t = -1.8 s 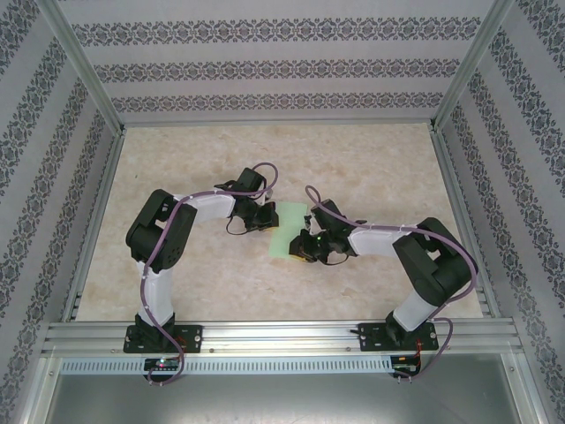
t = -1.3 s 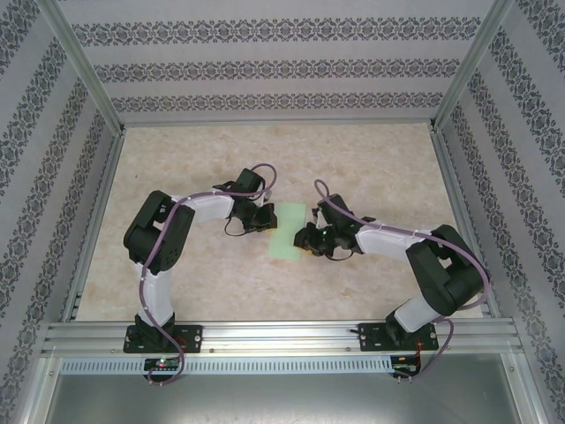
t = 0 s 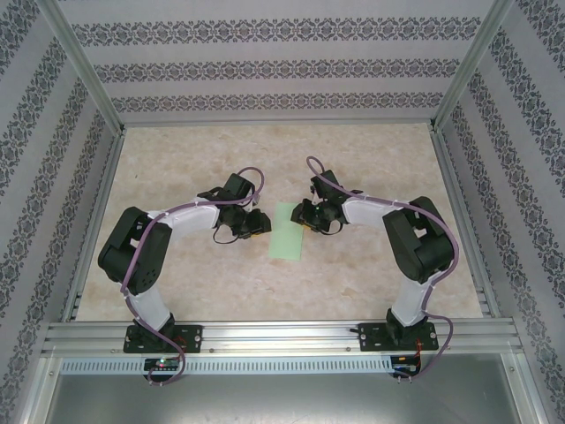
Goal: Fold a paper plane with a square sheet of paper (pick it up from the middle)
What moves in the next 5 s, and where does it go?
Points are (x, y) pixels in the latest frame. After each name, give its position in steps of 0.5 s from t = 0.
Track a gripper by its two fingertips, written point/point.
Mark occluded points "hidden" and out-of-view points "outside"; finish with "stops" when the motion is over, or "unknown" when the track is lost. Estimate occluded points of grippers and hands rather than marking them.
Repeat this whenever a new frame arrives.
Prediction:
robot's left gripper: (261, 234)/(269, 231) (261, 234)/(269, 231) (261, 234)/(268, 231) (256, 228)/(263, 225) (222, 226)/(231, 221) (212, 229)/(221, 224) stops
robot's right gripper: (293, 221)/(301, 225) (296, 222)/(304, 226) (292, 223)/(299, 226) (301, 217)/(316, 219) (278, 252)/(284, 238) (278, 264)/(282, 249) (275, 263)/(279, 247) (276, 255)/(280, 242) (277, 263)/(281, 248) (279, 257)/(282, 246) (279, 248)/(281, 244)

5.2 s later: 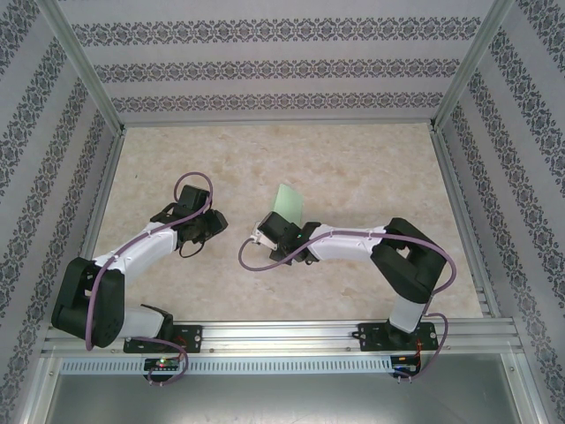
light green paper sheet: (285, 220) (284, 221) (284, 221) (285, 220) (286, 219) (286, 219) (286, 218) (285, 216) (287, 222) (285, 231) (279, 239)
robot's left gripper: (214, 230)/(222, 225) (230, 226)/(240, 217) (259, 227)/(270, 218) (274, 221)/(282, 214) (277, 221)/(283, 215) (278, 220)/(284, 214) (279, 218)/(284, 213) (276, 219)/(283, 212) (246, 204)/(256, 196) (246, 214)/(252, 209) (257, 237)/(258, 236)
robot's right gripper: (279, 245)/(279, 244) (279, 243)/(279, 243) (279, 242)/(279, 242) (279, 243)/(279, 243) (275, 245)/(283, 236) (266, 246)/(279, 234) (272, 240)/(278, 235) (276, 238)/(276, 238) (270, 236)/(270, 236) (271, 236)/(271, 236) (274, 243)/(274, 243)

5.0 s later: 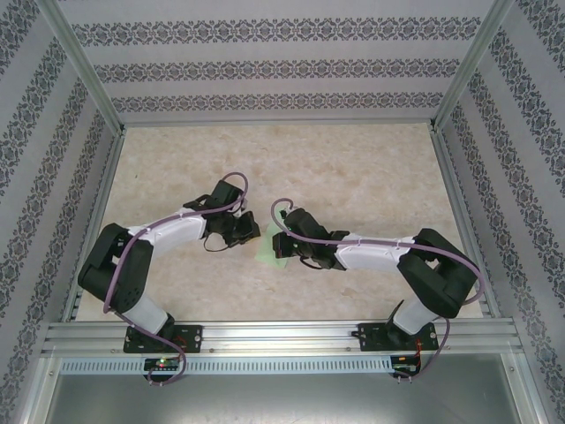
robot's left gripper: (257, 237)/(258, 237) (262, 246)/(263, 246) (263, 251)/(264, 251) stops
robot's right gripper: (274, 243)/(274, 243) (274, 244)/(274, 244) (277, 243)/(277, 243) (285, 242)/(285, 242) stops

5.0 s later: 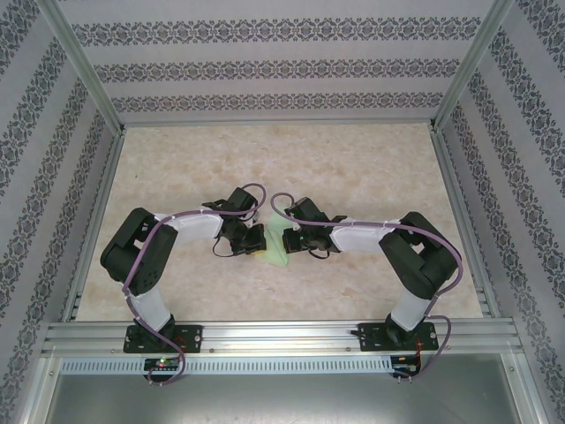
robot's left gripper: (263, 251)/(263, 251) (263, 251)/(263, 251) (263, 251)/(263, 251) (262, 250)/(263, 250) (262, 250)/(263, 250) (262, 250)/(263, 250) (262, 250)/(263, 250) (262, 250)/(263, 249) (262, 250)/(263, 250) (262, 249)/(263, 249) (269, 233)/(271, 232)

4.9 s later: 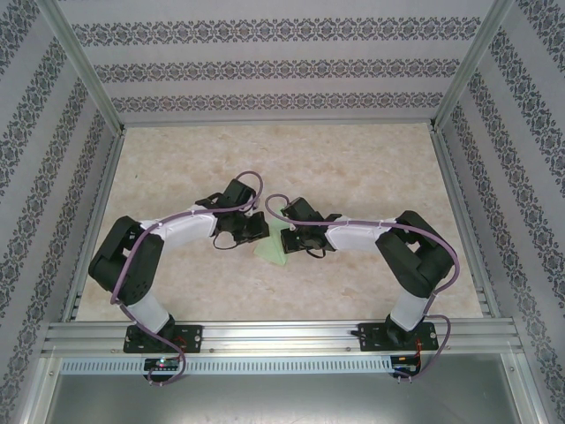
robot's right gripper: (285, 243)/(286, 242) (284, 242)/(285, 242) (284, 242)/(285, 242) (284, 242)/(285, 242) (283, 226)/(287, 226) (270, 241)/(270, 241) (275, 250)/(275, 250) (270, 250)/(270, 250) (270, 256)/(270, 256) stops

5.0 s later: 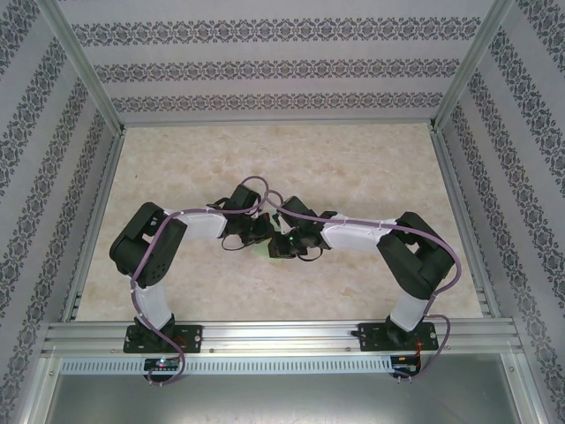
robot's right gripper: (271, 255)/(272, 255) (280, 259)/(281, 259) (280, 256)/(282, 256) (274, 259)/(275, 259) (274, 261)/(276, 261) (279, 266)/(281, 266) (287, 262)/(289, 262) (273, 259)/(275, 259) stops

